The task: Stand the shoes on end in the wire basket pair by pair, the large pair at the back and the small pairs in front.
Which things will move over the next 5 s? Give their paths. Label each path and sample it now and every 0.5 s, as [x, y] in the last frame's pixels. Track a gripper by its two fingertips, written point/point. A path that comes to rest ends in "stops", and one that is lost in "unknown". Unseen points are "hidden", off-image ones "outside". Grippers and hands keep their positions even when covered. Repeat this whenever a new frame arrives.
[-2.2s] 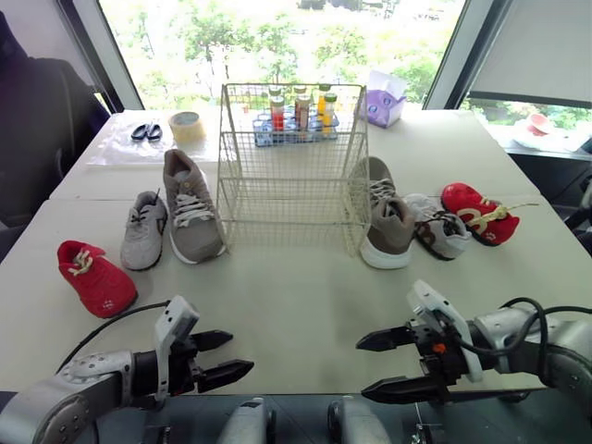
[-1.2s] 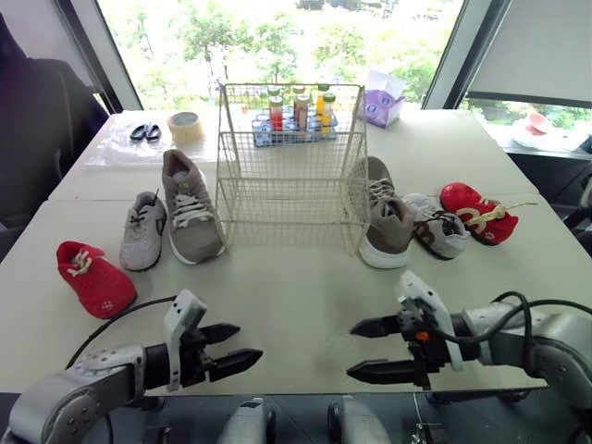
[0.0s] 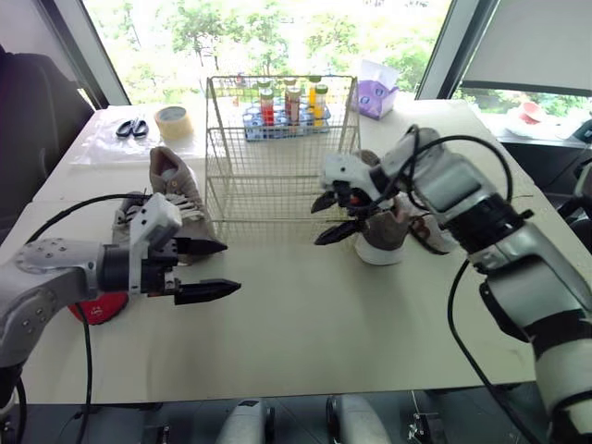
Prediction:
tiered wire basket: [282, 166] [279, 166] [279, 176] [278, 183] [281, 183] [288, 185] [275, 188] stops
large taupe sneaker: [373, 207] [373, 207] [373, 207] [373, 207] [374, 208] [378, 210] [367, 207] [369, 209] [369, 209] [367, 208] [437, 117]
left gripper: [228, 247]/[241, 285] [238, 237]/[253, 276] [248, 236]/[263, 275] [250, 236]/[265, 275] [251, 228]/[266, 265] [262, 191]/[279, 225] [279, 211]/[296, 250] [275, 232]/[292, 271] [274, 234]/[291, 273] [272, 232]/[290, 270] [265, 205]/[283, 236]
right gripper: [310, 212]/[314, 243] [319, 228]/[318, 235] [317, 245]/[315, 252] [314, 252]/[313, 267] [323, 212]/[319, 254] [419, 107]/[380, 132] [438, 220]/[394, 222] [408, 219]/[373, 223] [399, 216]/[374, 219] [393, 214]/[380, 215] [468, 125]/[454, 127]

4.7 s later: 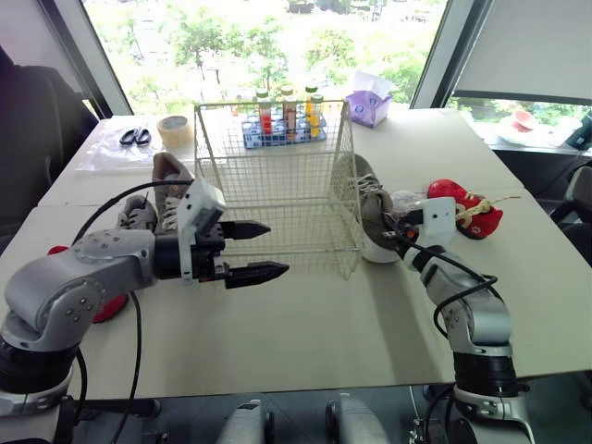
large taupe sneaker: [367, 208] [484, 55] [339, 23] [275, 55] [268, 91] [256, 51] [226, 5] [264, 7] [287, 21] [313, 40] [323, 38]
large taupe sneaker: [179, 211] [176, 210] [170, 208] stops
small white sneaker: [420, 221] [419, 216] [420, 212] [418, 211] stops
small white sneaker: [134, 236] [130, 236] [124, 236] [121, 237] [120, 237] [122, 236] [119, 237] hidden hidden [119, 237] [120, 237]
left gripper: [271, 229]/[290, 267] [262, 189]/[279, 216] [167, 36]/[181, 44] [181, 25]/[173, 45] [200, 78]/[185, 91] [188, 64]/[179, 84] [190, 15]/[184, 43] [221, 28]/[213, 55] [230, 61]/[222, 83] [244, 78]/[234, 98] [244, 96]/[240, 111]
right gripper: [394, 214]/[382, 214] [518, 67]/[502, 68] [402, 11]/[384, 15] [352, 32]/[340, 55] [340, 61]/[334, 88] [427, 22]/[412, 31] [442, 26]/[422, 19] [369, 0]/[347, 0] [367, 2]/[349, 1] [364, 10]/[346, 7] [358, 17]/[339, 13]

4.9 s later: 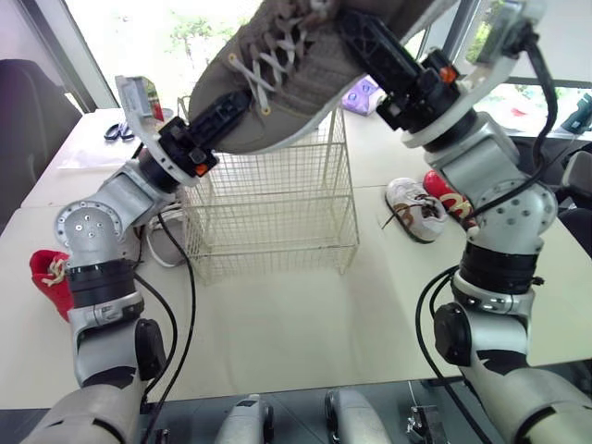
large taupe sneaker: [324, 48] [319, 0] [326, 40] [318, 79] [303, 109] [301, 118] [307, 118] [309, 118] stops
large taupe sneaker: [166, 209] [166, 209] [166, 209] [166, 209] [166, 209] [168, 208] [170, 207] [172, 206] [173, 206] [166, 185] [164, 206]
left gripper: [251, 93]/[240, 110] [219, 105]/[239, 113] [184, 136]/[212, 162] [175, 152]/[205, 184] [179, 154]/[208, 185] [169, 154]/[191, 178] [153, 153]/[162, 169] [153, 160]/[158, 170] [165, 171]/[171, 180] [152, 150]/[157, 159] [147, 166]/[152, 175]
right gripper: [358, 17]/[339, 13] outside [350, 32]/[327, 64] [334, 64]/[314, 96] [328, 76]/[309, 116] [336, 96]/[329, 147] [345, 141]/[356, 202] [350, 157]/[362, 221] [351, 152]/[354, 215] [352, 149]/[349, 208] [346, 148]/[342, 206]

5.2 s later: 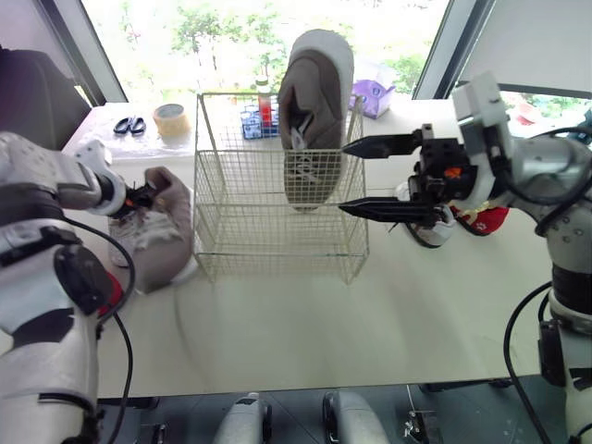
large taupe sneaker: [166, 229] [168, 234] [171, 239] [173, 243] [174, 241] [176, 239] [140, 106] [128, 5] [214, 28] [239, 74] [263, 100]
left gripper: [152, 188]/[157, 197] [146, 192]/[151, 201] [139, 196]/[145, 204] [133, 201]/[139, 208] [149, 221]/[155, 227] [166, 222]/[173, 228] outside outside [183, 0]/[207, 0] [204, 63]/[225, 68] [207, 106]/[255, 123]
right gripper: [341, 149]/[339, 206] [349, 161]/[349, 219] [357, 173]/[360, 232] [365, 185]/[371, 244] [360, 187]/[366, 245] [357, 185]/[362, 244] [366, 165]/[366, 222] [375, 146]/[371, 201] [386, 130]/[376, 185] [386, 128]/[376, 181] [376, 134]/[366, 187]

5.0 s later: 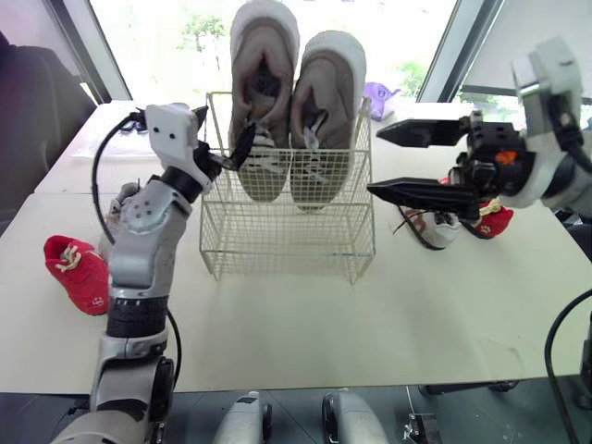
large taupe sneaker: [263, 100] [263, 117] [264, 122] [252, 128] [248, 127] stops
small white sneaker: [429, 217] [429, 217] [431, 220] [421, 219] [419, 213] [429, 194] [438, 176] [367, 116] [296, 56] [268, 89] [214, 24]
left gripper: [207, 106]/[255, 123] [178, 134]/[213, 143] [269, 209]/[295, 243] [293, 237]/[314, 279] [283, 236]/[305, 275] [257, 203]/[281, 235] [231, 170]/[257, 195] [220, 105]/[231, 140] [209, 41]/[205, 85] [238, 83]/[220, 98] [192, 14]/[183, 41]
right gripper: [376, 134]/[366, 187] [370, 132]/[352, 175] [479, 195]/[444, 204] [455, 229]/[421, 235] [449, 227]/[415, 232] [453, 199]/[420, 207] [458, 171]/[426, 182] [412, 104]/[381, 129] [365, 37]/[337, 75] [338, 60]/[313, 102] [395, 29]/[370, 52]

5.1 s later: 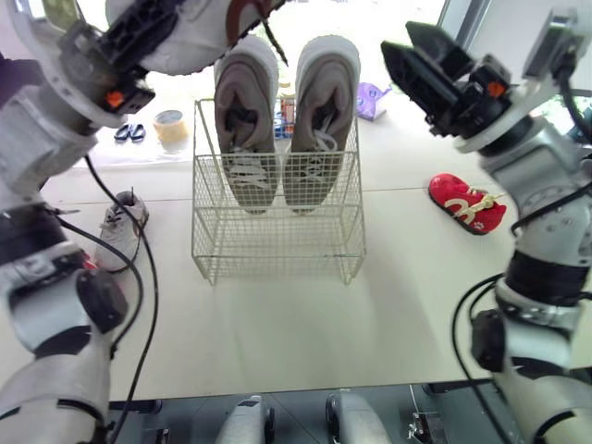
small white sneaker: [204, 11] [230, 8] [258, 24] [275, 39] [300, 56] [333, 124] [340, 152] [332, 171] [322, 190] [319, 194] [323, 195]
left gripper: [183, 0]/[176, 30] [216, 0]/[208, 27] [246, 17]/[235, 44] [258, 33]/[246, 58] [249, 117]/[258, 133] [237, 192]/[253, 209] [231, 216]/[248, 239] [222, 217]/[242, 241] [214, 215]/[235, 238] [156, 175]/[184, 186] [117, 199]/[130, 208]
right gripper: [407, 23]/[382, 43] [334, 4]/[310, 7] [319, 0]/[296, 0] [332, 0]/[311, 0] [337, 4]/[313, 7] [352, 88]/[335, 114] [351, 125]/[337, 152] [349, 132]/[340, 170] [347, 135]/[343, 189] [372, 89]/[370, 149] [347, 178]/[362, 242]

